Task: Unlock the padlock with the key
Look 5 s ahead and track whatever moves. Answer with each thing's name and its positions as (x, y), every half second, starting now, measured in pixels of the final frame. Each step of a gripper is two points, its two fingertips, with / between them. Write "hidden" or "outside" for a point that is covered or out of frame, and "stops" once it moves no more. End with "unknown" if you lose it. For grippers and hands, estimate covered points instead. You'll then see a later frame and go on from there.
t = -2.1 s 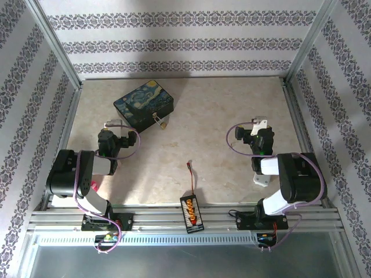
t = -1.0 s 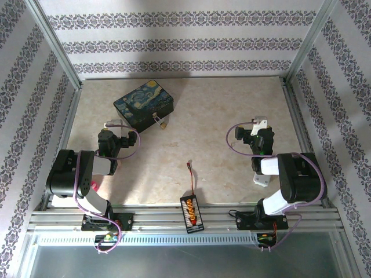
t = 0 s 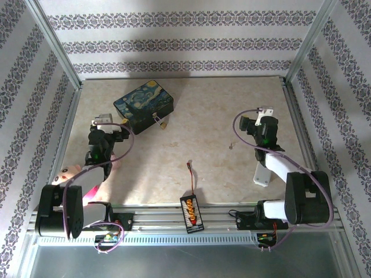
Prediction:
small metal key: (231, 146) (231, 146) hidden hidden hidden hidden hidden hidden hidden (211, 126) (210, 131)
robot's left gripper: (103, 121)/(124, 120) (127, 120)/(146, 120) (145, 128)/(162, 128) (144, 124)/(161, 123) (144, 124)/(161, 124) (144, 124)/(161, 124) (144, 125)/(161, 124) (148, 122)/(165, 123) (168, 121)/(181, 127) (192, 125)/(199, 133) (201, 125)/(206, 133)
robot's right gripper: (246, 117)/(265, 119) (242, 130)/(256, 133) (236, 148)/(246, 151) (230, 145)/(236, 147) (232, 146)/(235, 147) (231, 146)/(233, 147) (229, 143)/(229, 143) (226, 132)/(226, 132) (221, 127)/(221, 127) (211, 123)/(211, 123) (207, 122)/(207, 122)

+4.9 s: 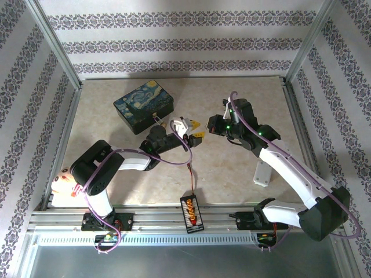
small metal key: (207, 126) (219, 145) (224, 154) (224, 154) (224, 154) (222, 151) (220, 148) (213, 138) (205, 129) (202, 126) (201, 126)
robot's left gripper: (200, 125)/(205, 133) (200, 123)/(205, 131) (182, 121)/(197, 134) (180, 123)/(196, 136) (180, 124)/(196, 137) (180, 125)/(195, 137) (175, 122)/(191, 131) (171, 122)/(183, 121) (187, 124)/(192, 123) (198, 126)/(200, 126) (199, 127)/(201, 127)
robot's right gripper: (208, 123)/(208, 123) (206, 121)/(206, 121) (223, 142)/(225, 142) (231, 154)/(237, 157) (225, 154)/(230, 156) (226, 155)/(229, 156) (225, 150)/(225, 150) (216, 136)/(216, 136) (208, 129)/(208, 129) (205, 127)/(205, 127) (204, 125)/(204, 125)

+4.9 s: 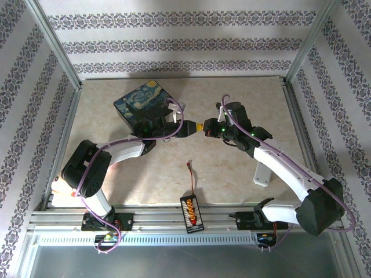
small metal key: (201, 126) (201, 126) (201, 125) (199, 124) (196, 123) (194, 121) (194, 132) (195, 133) (194, 132) (194, 129) (194, 127)
robot's left gripper: (199, 128)/(201, 127) (199, 127)/(201, 127) (200, 125)/(201, 125) (199, 124)/(200, 124) (200, 123)/(200, 123) (194, 120)/(194, 120) (194, 131)/(194, 131) (195, 132)/(195, 132) (195, 131)/(195, 131) (195, 128)/(195, 128) (195, 125)/(195, 125)
robot's right gripper: (204, 126)/(204, 126) (204, 125)/(204, 125) (204, 125)/(204, 125) (203, 126)/(203, 126) (203, 126)/(203, 126) (207, 124)/(212, 124) (200, 134)/(204, 131) (194, 137)/(197, 134) (194, 135)/(195, 134) (195, 133)/(195, 133) (196, 133)/(198, 129)

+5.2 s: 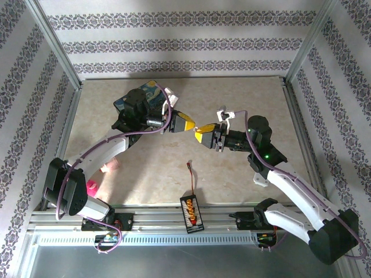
small metal key: (194, 127) (194, 126) (194, 126) (194, 124) (196, 120) (205, 125) (206, 130) (204, 132) (203, 131) (202, 129) (204, 128)
robot's left gripper: (194, 125)/(194, 125) (194, 125)/(194, 125) (193, 124)/(193, 124) (194, 120)/(192, 125) (165, 97)/(178, 103) (161, 127)/(178, 124) (156, 126)/(171, 121) (155, 123)/(168, 118) (155, 123)/(164, 119) (156, 123)/(164, 120) (160, 123)/(164, 121)
robot's right gripper: (195, 134)/(197, 131) (192, 131)/(195, 127) (193, 129)/(193, 129) (196, 127)/(196, 127) (198, 124)/(198, 124) (205, 128)/(205, 128) (207, 133)/(207, 133) (204, 135)/(204, 135) (202, 134)/(202, 134) (202, 132)/(202, 132) (203, 131)/(203, 131)

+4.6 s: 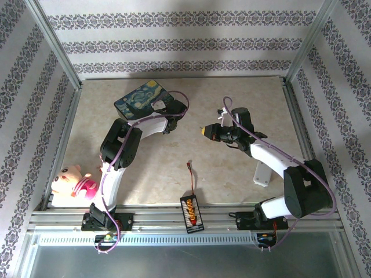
small metal key: (202, 129) (204, 128) (206, 128) (209, 131) (209, 132) (208, 134) (207, 136) (207, 137) (204, 144) (199, 149) (195, 150)
Starry Night tin box: (144, 107) (153, 107) (161, 108) (170, 111) (173, 112) (173, 112) (173, 112) (173, 112) (174, 114) (176, 116) (177, 116)
robot's left gripper: (156, 123)/(163, 120) (161, 123)/(165, 121) (175, 129)/(179, 129) (176, 137)/(185, 138) (171, 137)/(181, 137) (174, 136)/(179, 136) (173, 138)/(180, 138) (173, 138)/(179, 138) (179, 140)/(183, 140) (184, 144)/(188, 143) (185, 144)/(189, 142)
robot's right gripper: (203, 131)/(203, 131) (204, 130)/(204, 130) (207, 132)/(207, 132) (210, 136)/(210, 136) (210, 136)/(210, 136) (209, 136)/(209, 136) (207, 139)/(207, 139) (207, 140)/(207, 140) (205, 151)/(205, 151) (199, 153)/(199, 153) (195, 152)/(195, 152)

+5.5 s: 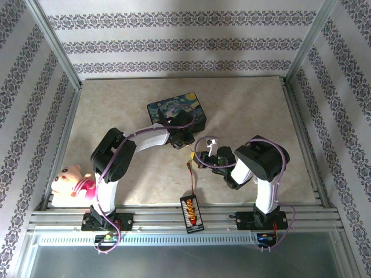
small metal key: (192, 151) (192, 150) (192, 148) (192, 148) (193, 146) (193, 145) (193, 144) (192, 143) (191, 142) (192, 141) (191, 138)
brass padlock: (187, 140) (187, 140) (187, 140) (188, 139) (188, 138) (188, 138) (187, 137) (187, 136) (186, 135) stops
Starry Night tin box: (177, 116) (177, 116) (177, 115) (177, 115) (177, 114) (176, 114) (176, 113) (175, 113) (174, 112) stops
robot's left gripper: (186, 143)/(190, 141) (186, 143)/(190, 141) (187, 142)/(191, 140) (188, 142)/(192, 140) (188, 142)/(192, 139) (189, 141)/(193, 139) (189, 140)/(192, 138) (188, 139)/(192, 137) (188, 138)/(192, 136) (188, 137)/(192, 135) (188, 135)/(191, 133)
robot's right gripper: (193, 153)/(193, 153) (193, 151)/(193, 151) (192, 149)/(192, 149) (192, 148)/(192, 148) (194, 148)/(194, 148) (192, 148)/(192, 148) (193, 146)/(193, 146) (192, 145)/(192, 145) (191, 143)/(191, 143) (192, 142)/(192, 142) (192, 140)/(192, 140)

